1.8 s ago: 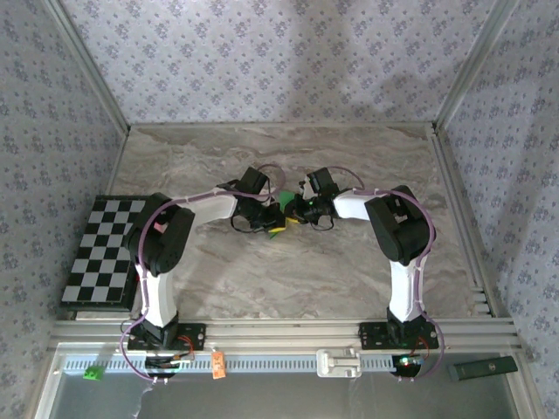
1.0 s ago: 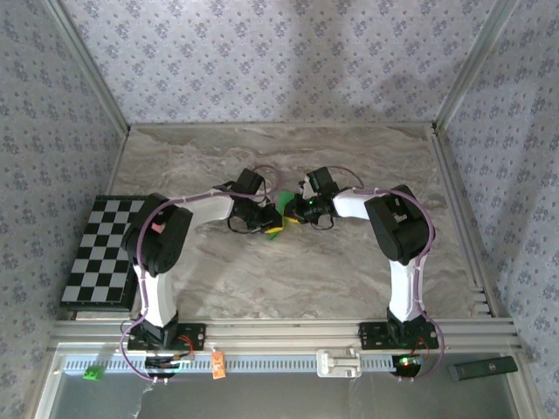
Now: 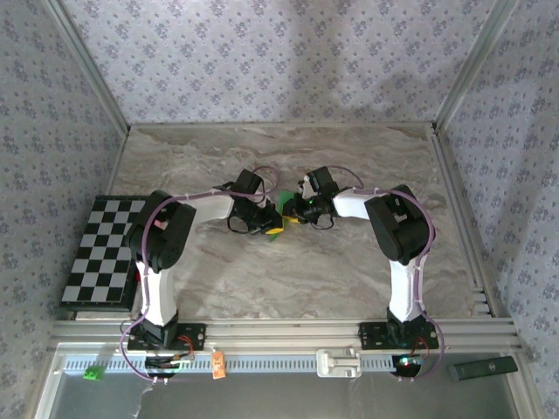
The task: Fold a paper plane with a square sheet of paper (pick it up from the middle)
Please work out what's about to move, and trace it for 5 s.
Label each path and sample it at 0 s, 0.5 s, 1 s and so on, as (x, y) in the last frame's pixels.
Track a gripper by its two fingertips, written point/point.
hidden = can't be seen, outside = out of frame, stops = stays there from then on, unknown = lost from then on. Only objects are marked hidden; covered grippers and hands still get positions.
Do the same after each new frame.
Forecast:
robot's right gripper: (283, 215)/(287, 217) (282, 214)/(287, 216) (287, 206)/(294, 209) (285, 206)/(298, 209) (287, 211)/(300, 213) stops

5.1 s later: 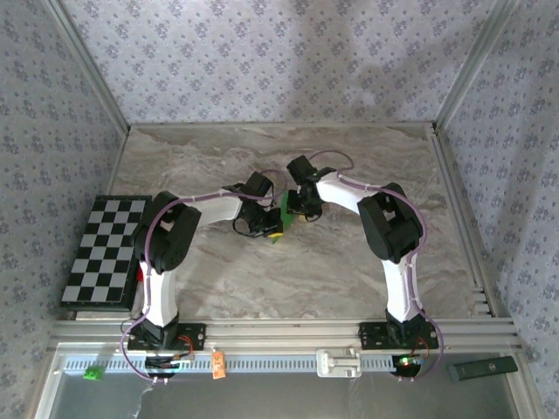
robot's left gripper: (281, 234)/(281, 234) (281, 234)/(281, 234) (281, 234)/(281, 234) (281, 234)/(281, 234) (280, 236)/(280, 236) (276, 247)/(276, 247) (269, 225)/(269, 225) (277, 226)/(277, 226) stops
robot's right gripper: (293, 213)/(301, 215) (296, 210)/(305, 213) (288, 216)/(289, 217) (286, 219)/(287, 219) (286, 219)/(286, 219) (286, 219)/(286, 219) (285, 216)/(285, 216) (284, 215)/(285, 215) (286, 211)/(286, 211) (287, 207)/(287, 207) (292, 199)/(292, 199)

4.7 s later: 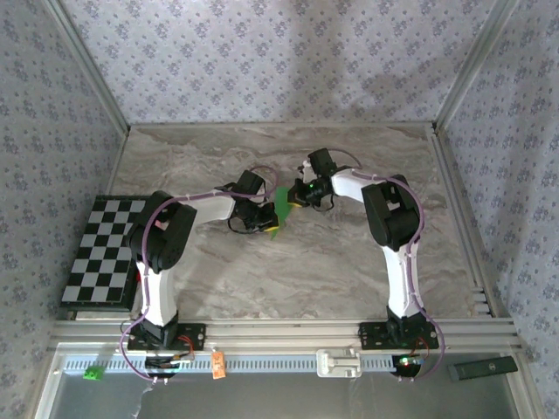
green folded paper: (281, 208) (279, 214) (279, 216) (279, 216) (279, 216) (278, 216) (278, 216) (278, 216) (268, 212) (258, 210) (266, 216)
robot's left gripper: (276, 228)/(276, 228) (274, 226)/(275, 226) (277, 223)/(277, 223) (278, 223)/(278, 223) (259, 197)/(268, 191) (211, 220)/(234, 208) (206, 223)/(231, 211) (204, 222)/(230, 210) (189, 219)/(213, 203) (201, 219)/(221, 202) (244, 217)/(254, 209)
robot's right gripper: (289, 201)/(290, 202) (290, 205)/(290, 205) (288, 208)/(288, 209) (308, 187)/(308, 187) (308, 178)/(317, 182) (273, 207)/(295, 209) (278, 215)/(294, 216) (289, 217)/(290, 217) (270, 198)/(271, 198) (266, 205)/(267, 205) (271, 213)/(271, 213)

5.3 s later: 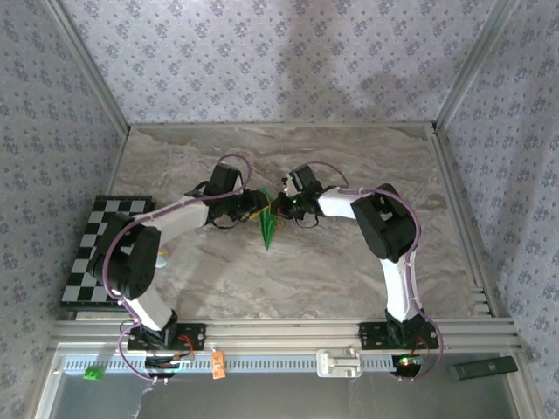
green folded paper: (266, 216) (266, 216) (265, 216) (265, 216) (265, 216) (263, 215) (261, 214) (258, 208) (257, 206) (259, 201) (263, 183)
robot's left gripper: (259, 211)/(267, 205) (258, 215)/(267, 208) (253, 224)/(264, 216) (258, 228)/(269, 221) (260, 230)/(269, 225) (262, 230)/(267, 227) (259, 220)/(259, 220) (254, 210)/(254, 210) (254, 215)/(256, 215) (255, 217)/(256, 217) (261, 190)/(261, 190)
robot's right gripper: (271, 212)/(271, 212) (271, 212)/(271, 212) (272, 212)/(272, 212) (272, 212)/(273, 212) (271, 211)/(272, 211) (271, 211)/(271, 211) (286, 196)/(299, 202) (298, 191)/(314, 197) (298, 191)/(314, 197) (298, 192)/(314, 197) (303, 189)/(324, 195)

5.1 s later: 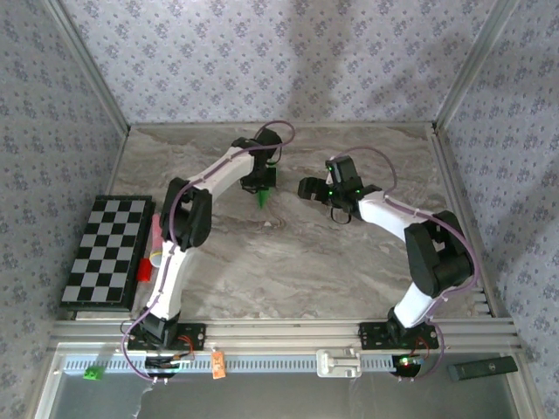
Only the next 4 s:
robot's left gripper: (262, 188)/(262, 188) (262, 188)/(264, 188) (259, 190)/(267, 190) (258, 188)/(269, 188) (258, 185)/(270, 185) (246, 169)/(265, 167) (166, 178)/(198, 168) (143, 217)/(174, 209) (159, 204)/(190, 201)
robot's right gripper: (303, 189)/(327, 194) (307, 191)/(333, 197) (307, 192)/(333, 198) (306, 192)/(333, 198) (308, 193)/(334, 199) (313, 185)/(341, 190) (349, 163)/(382, 165) (378, 189)/(410, 194) (377, 199)/(408, 202)

